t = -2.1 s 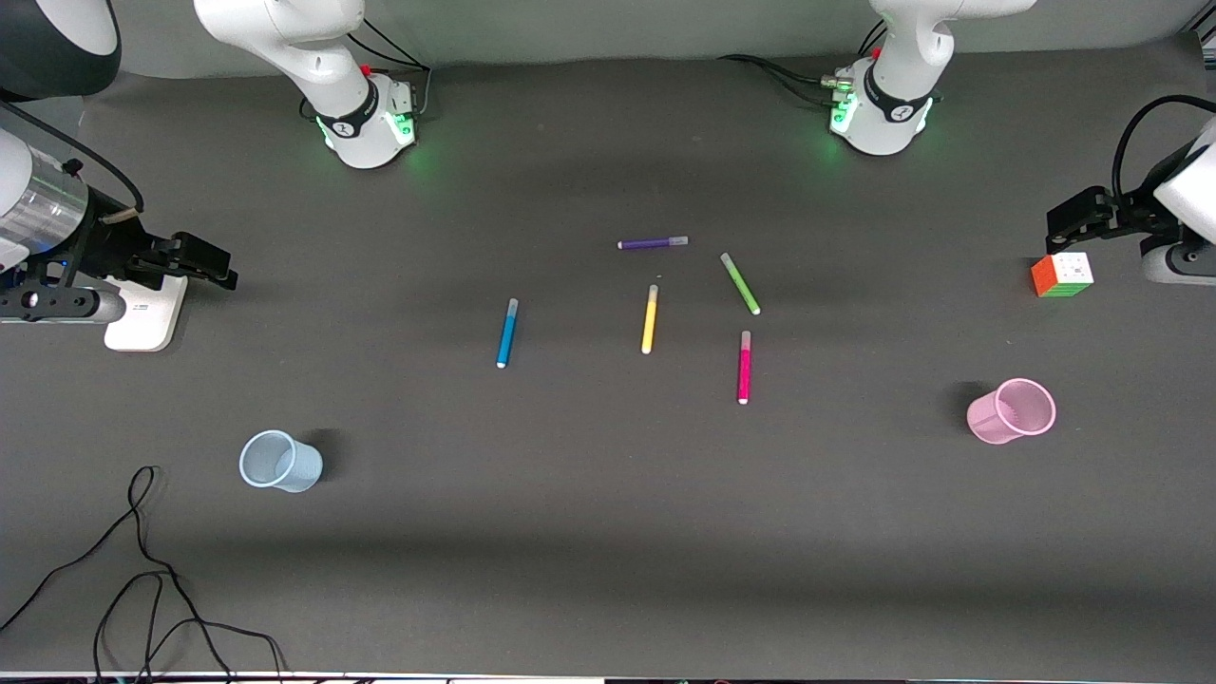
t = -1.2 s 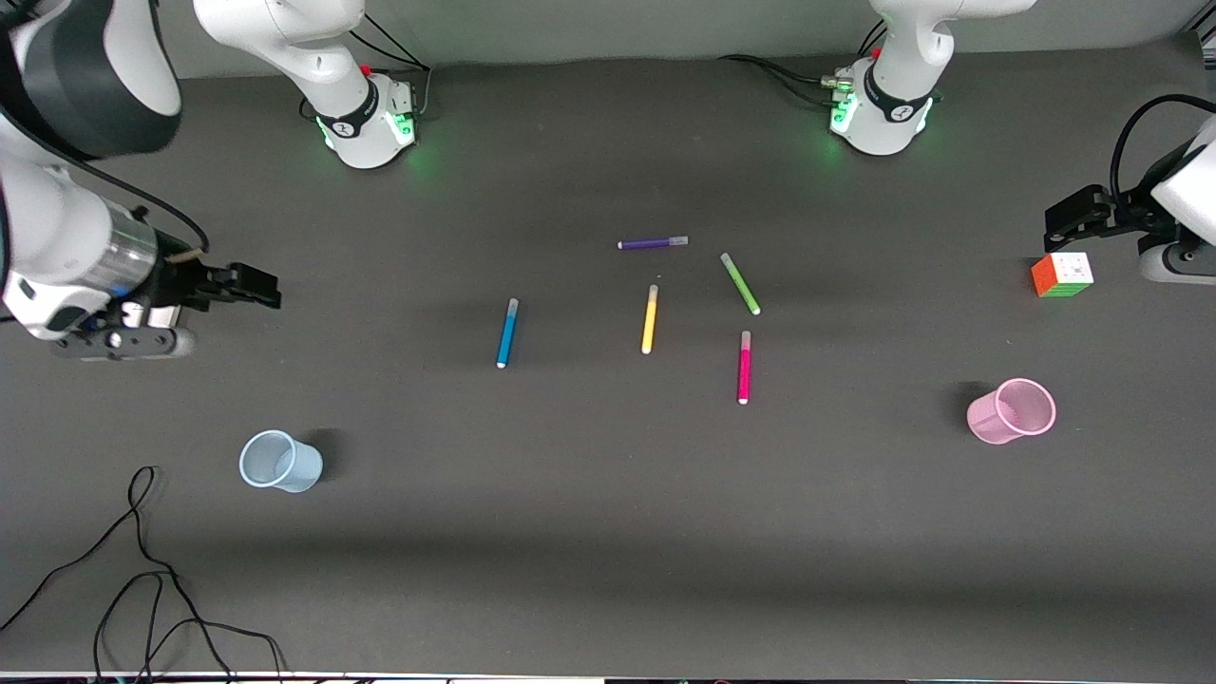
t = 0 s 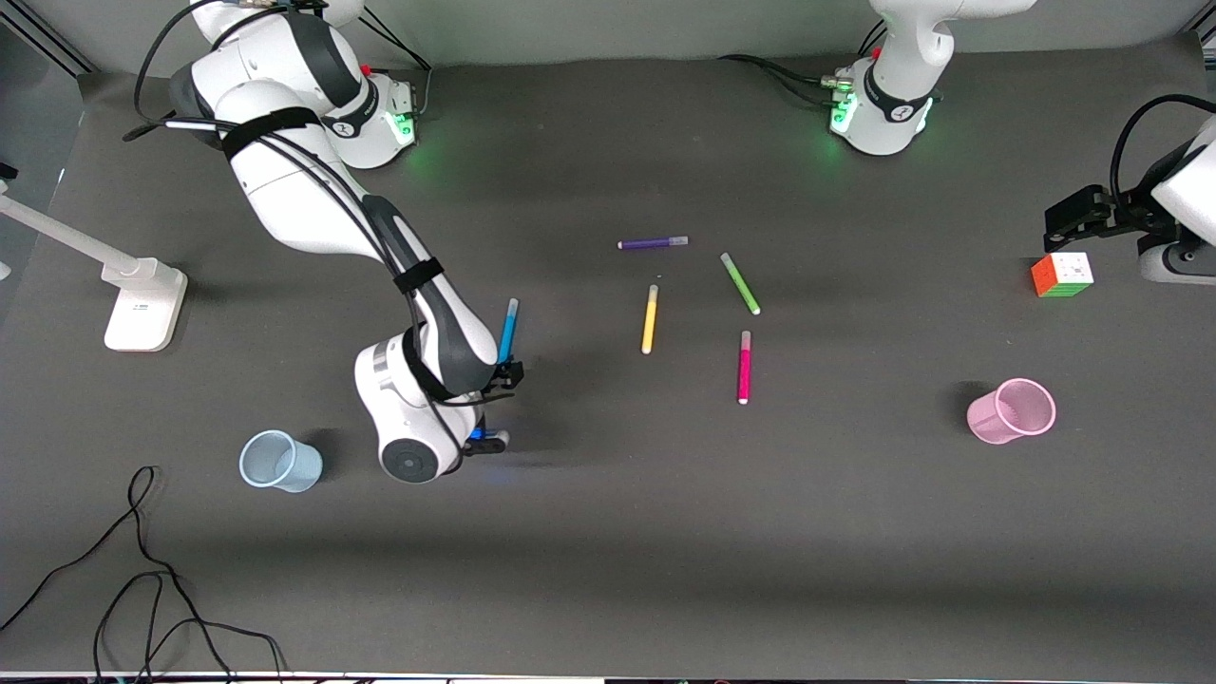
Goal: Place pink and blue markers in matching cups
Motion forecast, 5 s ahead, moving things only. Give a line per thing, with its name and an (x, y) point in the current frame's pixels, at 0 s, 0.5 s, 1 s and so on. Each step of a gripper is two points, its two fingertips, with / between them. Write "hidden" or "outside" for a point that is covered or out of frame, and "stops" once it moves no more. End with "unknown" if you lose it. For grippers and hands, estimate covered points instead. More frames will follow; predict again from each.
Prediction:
blue marker: (507, 332) (507, 332) (507, 332) (506, 332) (504, 332) (502, 332) (498, 340) (410, 389) (336, 430) (296, 453) (261, 473)
robot's left gripper: (1050, 245)/(1137, 250) (1050, 245)/(1137, 249) (1027, 252)/(1107, 266) (954, 290)/(1026, 303) (828, 350)/(888, 358) (761, 380)/(814, 386) (731, 370)/(779, 376) (724, 368)/(766, 374) (729, 369)/(757, 373) (738, 372)/(748, 374) (754, 371)/(764, 372)
robot's right gripper: (463, 362)/(510, 358) (474, 356)/(521, 351) (484, 350)/(524, 345) (502, 344)/(510, 343) (500, 344)/(510, 343) (493, 345)/(512, 343) (495, 349)/(504, 349) (436, 397)/(445, 398) (280, 457)/(291, 460) (206, 505)/(216, 509) (241, 488)/(252, 492)

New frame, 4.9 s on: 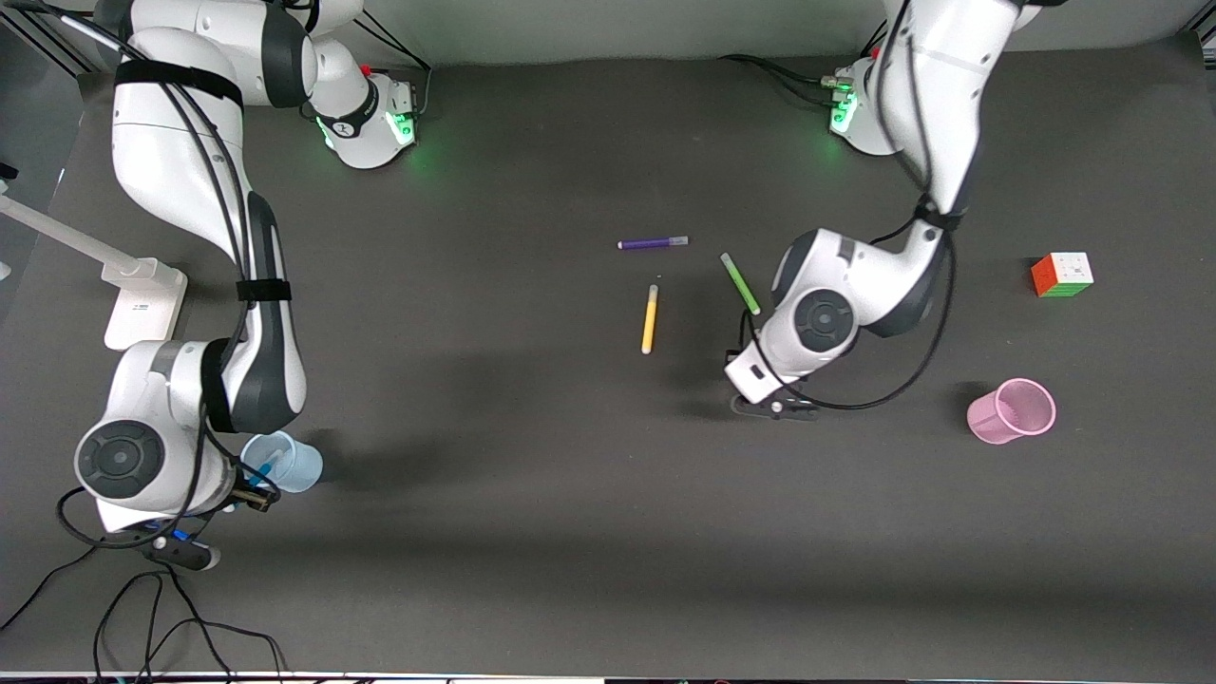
pink marker: hidden (869, 371) (995, 405) (1032, 420) (1021, 419) (1011, 417) (1006, 413) stops
robot's left gripper: (748, 372)/(757, 373) (873, 369)/(884, 371) (996, 400)/(1007, 406) (1037, 410)/(1047, 418) (1009, 412)/(1016, 421) (997, 412)/(1003, 422) (996, 408)/(1008, 427) (996, 393)/(1029, 443) (1005, 375)/(1052, 421) (994, 309)/(1061, 333) (1000, 277)/(1076, 287)
robot's right gripper: (238, 490)/(248, 494) (244, 489)/(254, 493) (233, 482)/(266, 494) (197, 476)/(254, 500) (142, 411)/(207, 428) (120, 312)/(183, 318) (188, 294)/(254, 293) (207, 289)/(272, 295) stops

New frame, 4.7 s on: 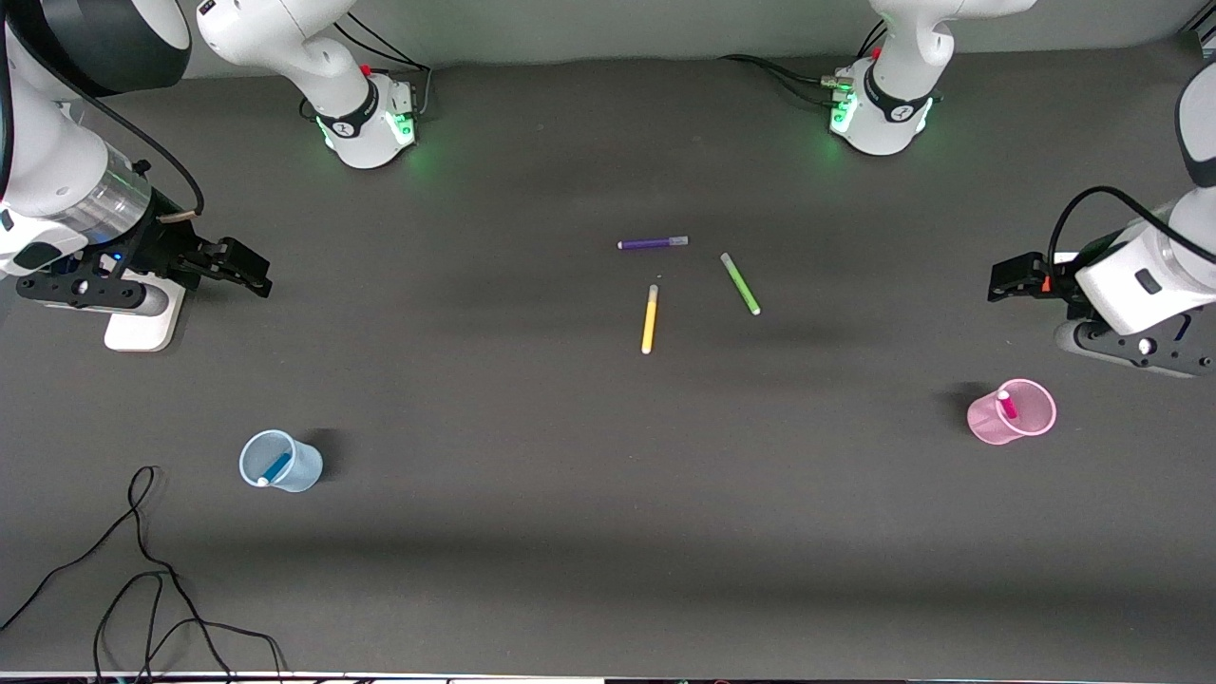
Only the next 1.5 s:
robot's left gripper: (994, 294)/(1067, 311) (985, 268)/(1063, 275) (976, 264)/(1054, 271) (1016, 284)/(1103, 289)

